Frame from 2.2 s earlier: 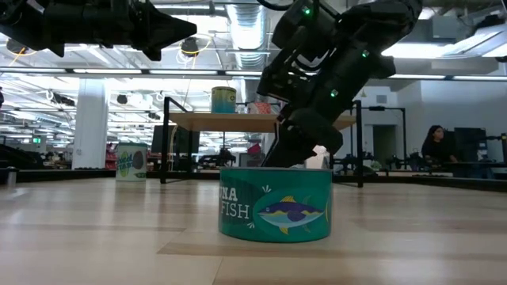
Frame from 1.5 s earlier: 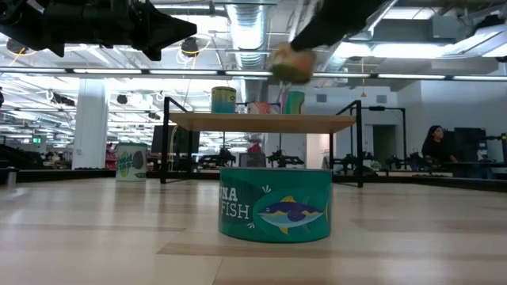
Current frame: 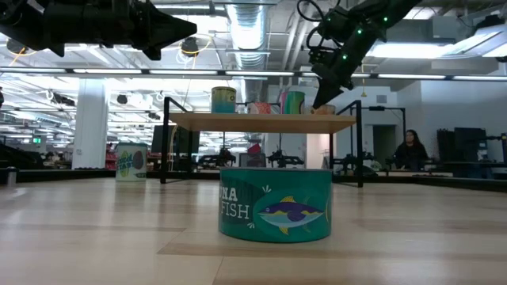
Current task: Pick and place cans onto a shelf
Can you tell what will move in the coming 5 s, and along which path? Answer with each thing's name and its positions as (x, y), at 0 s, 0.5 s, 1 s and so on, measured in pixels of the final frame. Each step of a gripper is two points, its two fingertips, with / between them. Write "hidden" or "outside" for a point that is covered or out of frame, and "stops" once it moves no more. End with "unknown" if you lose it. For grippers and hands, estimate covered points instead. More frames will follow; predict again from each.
robot's right gripper: (314, 106)/(314, 106) (314, 105)/(314, 105) (314, 105)/(315, 105) (314, 105)/(314, 105) (314, 106)/(314, 106) (314, 106)/(314, 106) (309, 115)/(310, 115) (309, 110)/(310, 110) (305, 107)/(306, 107) (305, 107)/(305, 107) (308, 109)/(309, 109)

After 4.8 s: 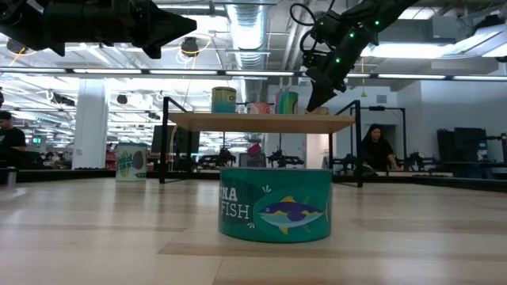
robot's left gripper: (196, 25)/(196, 25) (196, 25)/(196, 25) (196, 26)/(196, 26) (192, 16)/(192, 16) outside outside outside outside outside outside outside
robot's right gripper: (308, 109)/(309, 109) (308, 109)/(310, 109) (315, 80)/(315, 80) (325, 54)/(325, 54) (336, 42)/(336, 42) (332, 48)/(332, 49) stops

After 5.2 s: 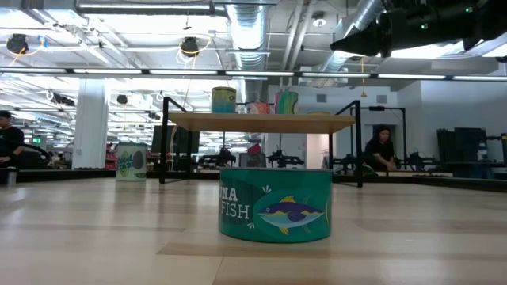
orange patterned can: hidden (119, 93) (250, 62) (260, 68) (255, 96) (255, 103) stops
robot's left gripper: outside (113, 65)/(113, 65) (254, 40)/(254, 40) (266, 50)/(266, 50) (256, 85)/(256, 85) (261, 93)/(262, 92) (265, 93)/(267, 92) (254, 72)/(254, 71) (243, 107)/(243, 107) (249, 107)/(249, 107) (220, 59)/(220, 59)
robot's right gripper: (332, 46)/(332, 47) (332, 45)/(332, 46) (337, 50)/(337, 50) (339, 49)/(339, 49) (339, 50)/(339, 50) (340, 51)/(340, 51) (340, 52)/(340, 53) (340, 55)/(340, 55) stops

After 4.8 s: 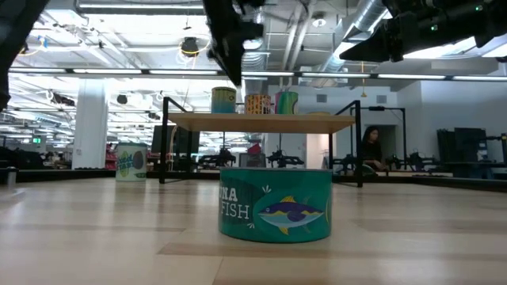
white mixed fruit can: (132, 162) (132, 162) (132, 162) (132, 162) (132, 162) (132, 162) (140, 118) (149, 75) (192, 46) (243, 62) (270, 124)
robot's left gripper: (240, 89)/(240, 89) (159, 65)/(159, 65) (127, 101)/(127, 101) (127, 130)/(124, 132) (126, 138)/(123, 143) (127, 140)/(125, 145) (130, 150)/(129, 152) (141, 89)/(141, 89) (188, 7)/(188, 7) (247, 30)/(247, 30) (276, 104)/(276, 104)

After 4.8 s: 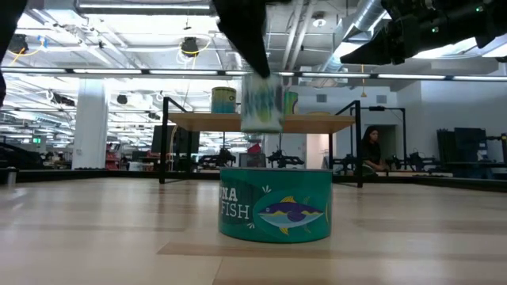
white mixed fruit can: (261, 103) (284, 157) (289, 157) (288, 159) (287, 159) (287, 159) (286, 159) (286, 150) (289, 126) (291, 102) (293, 98)
robot's left gripper: (264, 77)/(264, 77) (286, 133)/(286, 133) (293, 128)/(295, 129) (278, 87)/(278, 86) (220, 34)/(220, 34) (174, 40)/(174, 40) (173, 44)/(173, 44) stops
robot's right gripper: (342, 59)/(341, 59) (342, 59)/(341, 59) (342, 60)/(342, 60) (343, 65)/(343, 65) (331, 61)/(330, 61) (307, 102)/(302, 105) (300, 143)/(295, 140) (295, 144)/(295, 144) (286, 52)/(286, 52) (287, 80)/(287, 80) (287, 83)/(288, 83)

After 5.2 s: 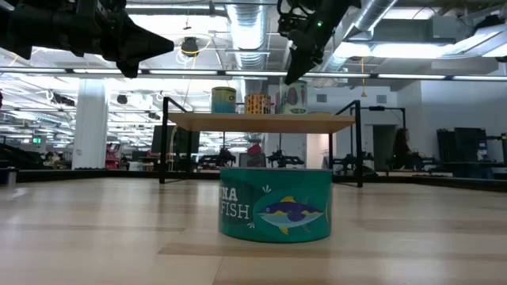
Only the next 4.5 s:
robot's right gripper: (287, 83)/(288, 83) (285, 82)/(286, 82) (285, 82)/(286, 82) (285, 82)/(287, 82) (282, 74)/(284, 75) (304, 88)/(304, 88) (298, 101)/(298, 101) (298, 93)/(298, 93) (294, 64)/(294, 64) (320, 52)/(320, 53)

